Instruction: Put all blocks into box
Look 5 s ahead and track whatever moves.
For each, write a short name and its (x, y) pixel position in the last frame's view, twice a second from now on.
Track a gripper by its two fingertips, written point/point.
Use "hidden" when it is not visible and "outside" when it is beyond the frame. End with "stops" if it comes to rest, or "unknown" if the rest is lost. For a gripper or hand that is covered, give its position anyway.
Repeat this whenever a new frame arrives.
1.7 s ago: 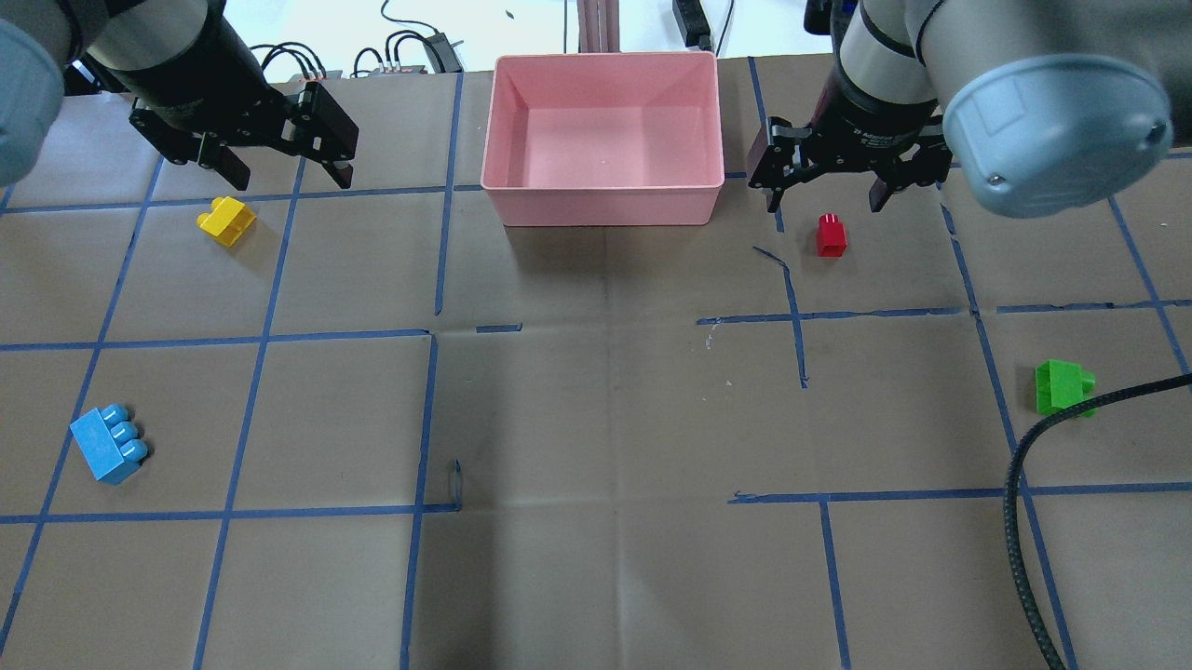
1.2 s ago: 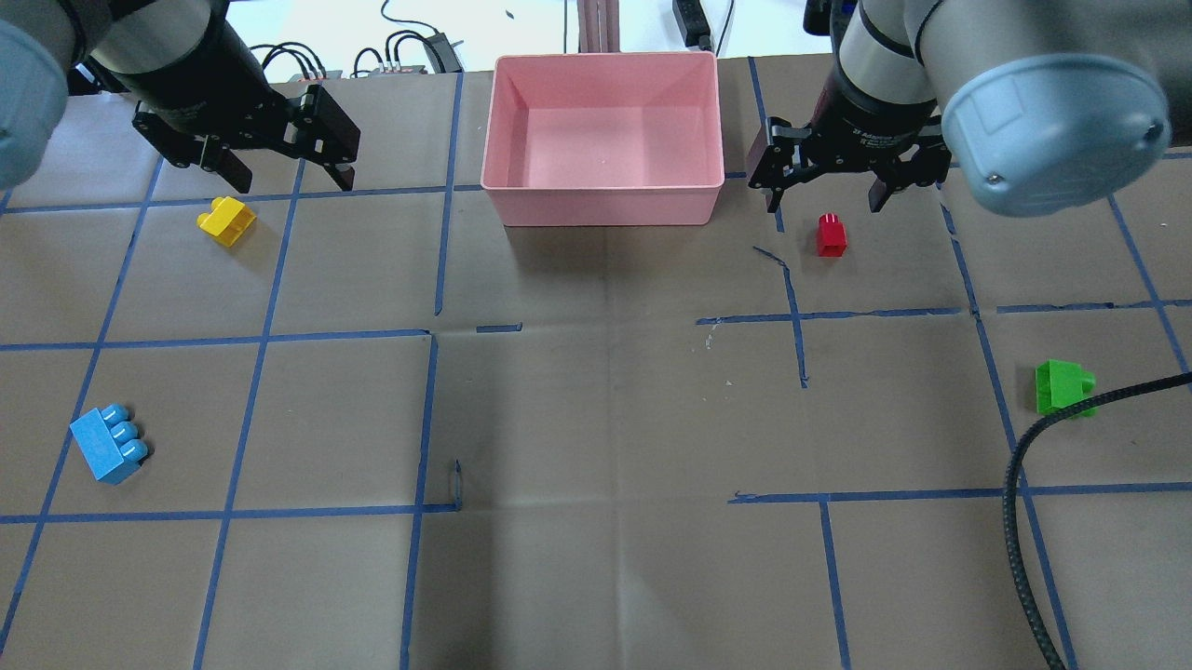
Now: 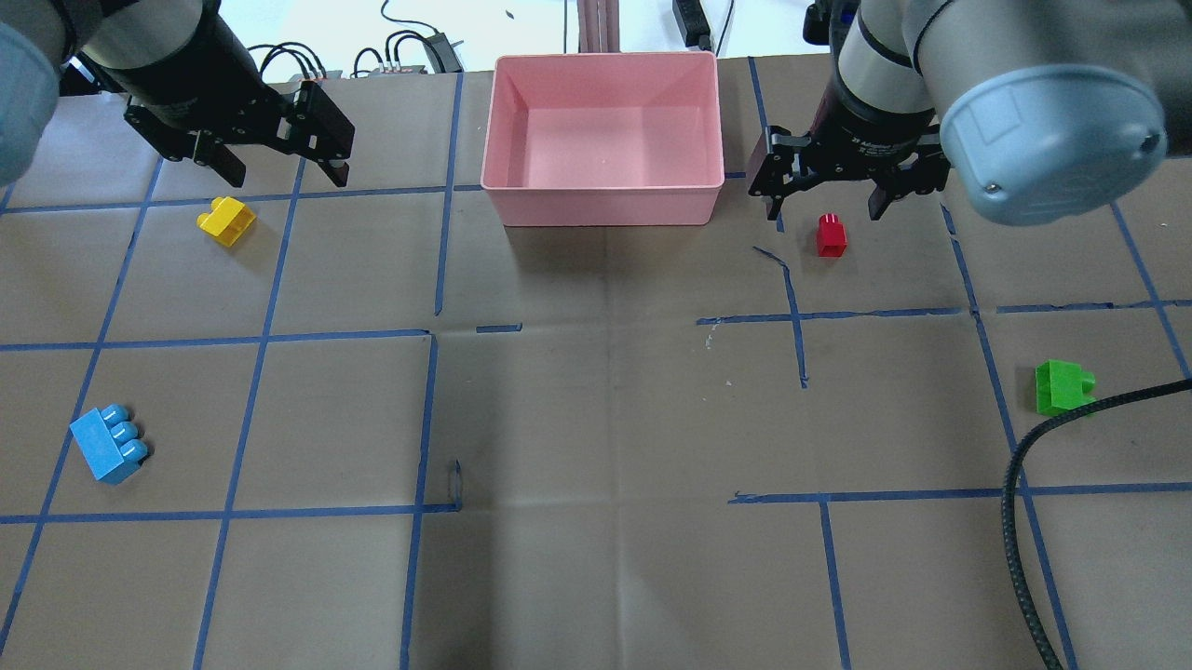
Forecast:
robot's left gripper: (250, 180)/(344, 179) (197, 159)/(287, 159) (115, 168)/(205, 167) outside/(53, 200) outside outside outside outside/(64, 393) (37, 461)/(96, 408) (55, 465)/(110, 414) (71, 462)/(123, 412)
robot's right gripper: (774, 212)/(868, 213) (774, 219)/(868, 220) (779, 230)/(871, 231) (879, 239)/(972, 234) (1032, 281)/(1124, 277) (1040, 313)/(1120, 320) (1035, 354)/(1109, 364) (1043, 364)/(1117, 372) (1040, 366)/(1113, 372) (1038, 376)/(1111, 382) (1034, 389)/(1106, 396)

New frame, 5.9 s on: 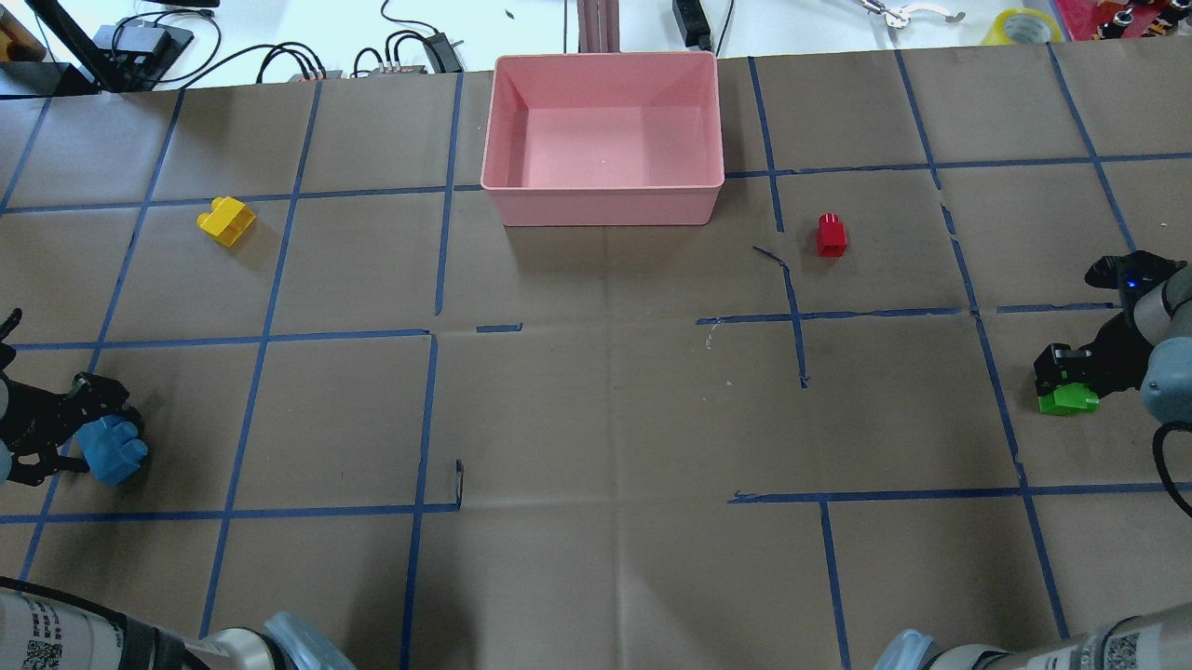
green block: (1067, 391) (1100, 365) (1123, 291) (976, 189) (747, 148) (674, 134) (640, 137) (628, 150) (631, 180) stops
blue block: (110, 443) (106, 448) (99, 438) (77, 337) (129, 200) (247, 159) (353, 131) (449, 109) (524, 125) (567, 147) (570, 149)
robot's left gripper: (86, 464)/(135, 415) (88, 459)/(130, 416) (88, 437)/(121, 404) (66, 336)/(103, 305) (118, 198)/(161, 174) (271, 144)/(314, 131) (369, 115)/(409, 107) (436, 104)/(478, 97) (504, 119)/(546, 108) (506, 91)/(565, 70) (381, 72)/(446, 55)
robot's right gripper: (1044, 389)/(1091, 393) (1073, 364)/(1123, 366) (1092, 284)/(1146, 283) (949, 190)/(999, 186) (728, 146)/(772, 147) (629, 124)/(670, 128) (612, 81)/(662, 83) (620, 63)/(683, 64) (739, 76)/(808, 66) (840, 147)/(912, 127) (828, 213)/(899, 205)

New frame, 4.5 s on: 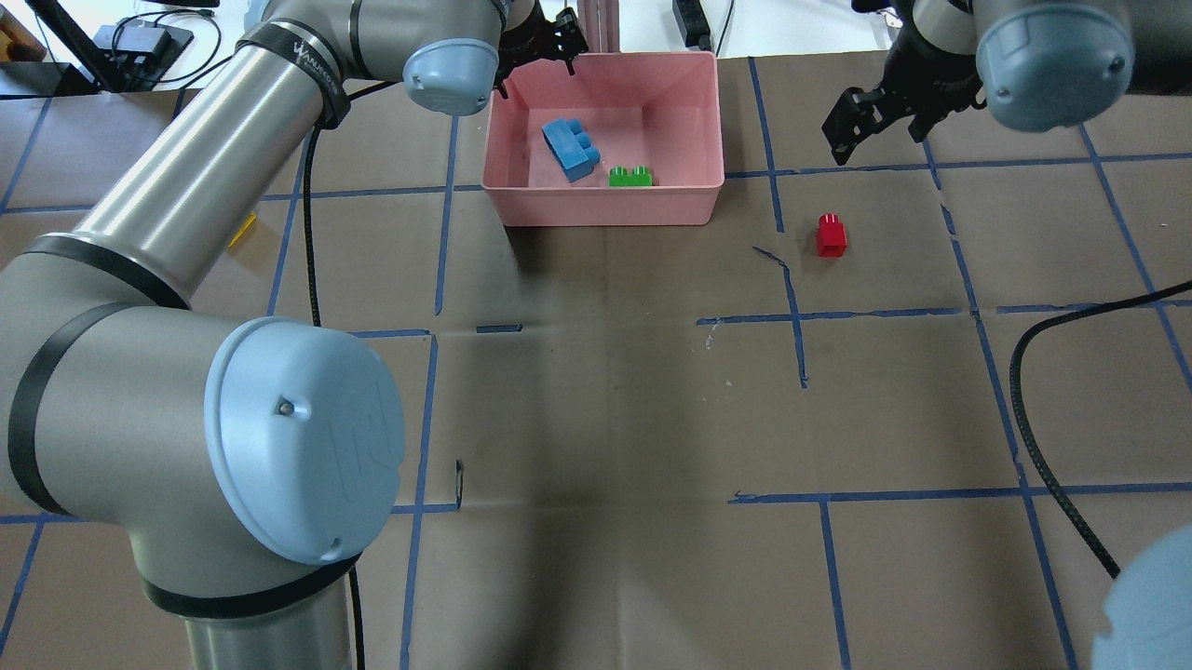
red block: (831, 234) (831, 234) (831, 234) (831, 234) (832, 236) (832, 238) (850, 212) (881, 171) (779, 124) (655, 118) (621, 174)
yellow block: (225, 222) (225, 222) (225, 222) (225, 222) (225, 222) (225, 222) (229, 223) (206, 222) (186, 192) (221, 140) (335, 112)
robot's left gripper: (503, 90)/(562, 68) (368, 73)/(433, 56) (202, 108)/(270, 101) (151, 170)/(205, 175) (201, 194)/(241, 213) (215, 209)/(252, 229) (215, 221)/(244, 236) (193, 221)/(219, 236) (171, 186)/(201, 202) (205, 148)/(243, 151) (319, 125)/(360, 113)
robot's right gripper: (840, 153)/(911, 133) (827, 216)/(898, 209) (815, 243)/(882, 245) (809, 242)/(872, 245) (806, 247)/(868, 250) (813, 252)/(853, 254) (835, 228)/(859, 228) (867, 187)/(894, 187) (749, 131)/(776, 136) (636, 121)/(659, 128) (610, 116)/(657, 130)

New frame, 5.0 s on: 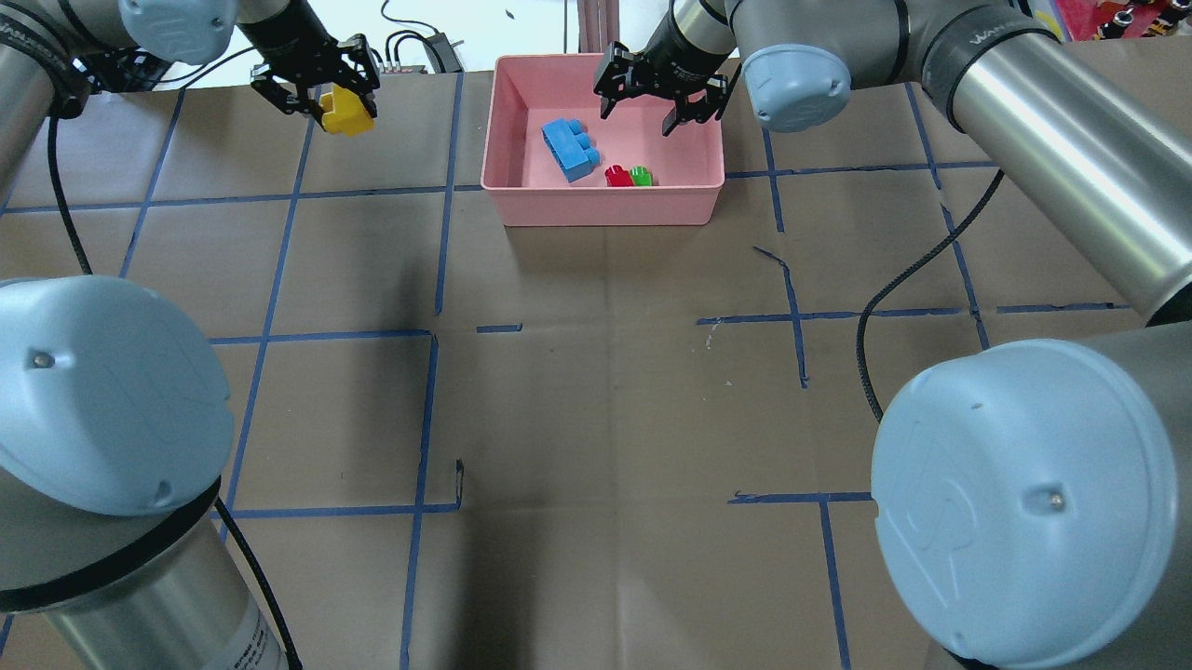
yellow block: (345, 110) (454, 104) (538, 113) (573, 113) (609, 123) (620, 117) stops
robot's left gripper: (329, 125)/(370, 113) (445, 124)/(483, 104) (529, 133)/(562, 109) (529, 110)/(576, 75) (447, 76)/(506, 49) (341, 78)/(411, 63) (306, 143)/(387, 132) (317, 190)/(406, 183) (302, 201)/(393, 199) (255, 197)/(348, 193) (251, 200)/(343, 195)
robot's right gripper: (609, 114)/(660, 129) (658, 100)/(725, 110) (759, 137)/(835, 136) (796, 213)/(877, 207) (812, 284)/(898, 272) (817, 251)/(913, 240) (835, 266)/(940, 261) (814, 277)/(919, 273) (799, 279)/(902, 275) (793, 269)/(894, 266) (790, 271)/(890, 269)

